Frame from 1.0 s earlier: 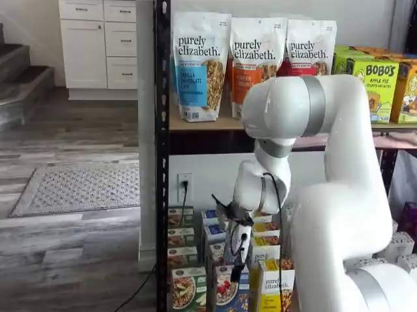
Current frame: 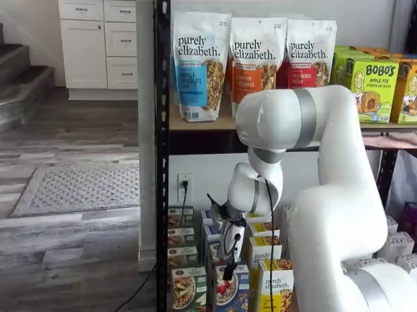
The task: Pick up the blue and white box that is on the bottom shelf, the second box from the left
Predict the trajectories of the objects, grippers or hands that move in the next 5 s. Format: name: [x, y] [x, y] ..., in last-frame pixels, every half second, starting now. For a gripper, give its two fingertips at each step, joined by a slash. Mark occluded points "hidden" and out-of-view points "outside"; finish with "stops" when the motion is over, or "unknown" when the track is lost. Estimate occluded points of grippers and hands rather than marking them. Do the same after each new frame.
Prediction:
blue and white box: [231, 291] [231, 291] [231, 291] [231, 291] [231, 291] [231, 291] [231, 291] [231, 291] [231, 291] [234, 293] [239, 296]
robot gripper: [227, 280]/[225, 267] [229, 282]/[226, 269] [230, 285]/[228, 271] [232, 287]/[229, 273] [231, 290]/[228, 277] [230, 291]/[228, 280] [230, 291]/[228, 282] [230, 291]/[229, 284] [230, 291]/[229, 285] [233, 294]/[231, 287] [237, 296]/[235, 289]

